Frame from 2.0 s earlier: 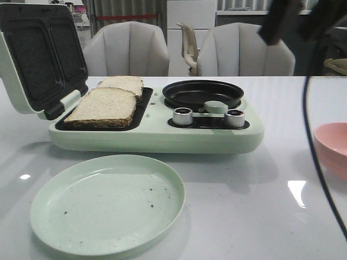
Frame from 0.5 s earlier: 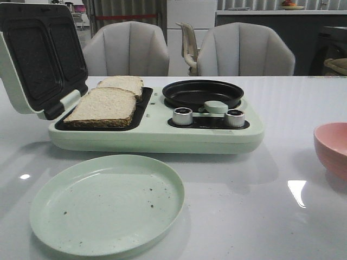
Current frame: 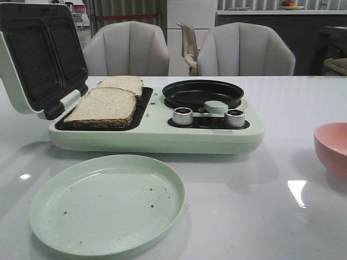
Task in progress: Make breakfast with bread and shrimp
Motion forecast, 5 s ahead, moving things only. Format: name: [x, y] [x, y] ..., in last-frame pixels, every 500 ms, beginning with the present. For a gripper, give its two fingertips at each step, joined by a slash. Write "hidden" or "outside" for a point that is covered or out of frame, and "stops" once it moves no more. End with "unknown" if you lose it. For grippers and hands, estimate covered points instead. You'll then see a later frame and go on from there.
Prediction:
mint green sandwich maker lid: [43, 60] [45, 59] [103, 89] [104, 95] stops
pink bowl: [334, 149] [334, 149] [334, 149] [334, 149] [334, 149] [334, 149] [334, 149] [334, 149] [331, 132] [271, 38] [247, 17]
shrimp: hidden hidden hidden hidden hidden hidden hidden hidden [344, 138] [259, 52] [233, 33]
shrimp: hidden hidden hidden hidden hidden hidden hidden hidden hidden [254, 31] [247, 32]
robot's left gripper: outside outside [47, 9]/[51, 4] outside outside outside stops

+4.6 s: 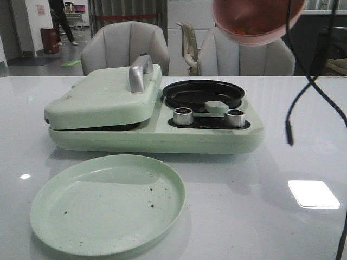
pink bowl: [258, 17] [244, 17] [229, 16] [219, 14] [223, 7] [232, 9] [241, 14] [274, 42] [324, 98] [325, 134] [326, 149]
shrimp: [240, 32] [231, 33] [223, 34] [216, 31] [219, 16] [208, 41] [193, 78] [183, 101] stops
shrimp: [254, 31] [245, 32] [236, 32] [229, 30] [231, 13] [223, 39] [213, 79] [207, 103] stops

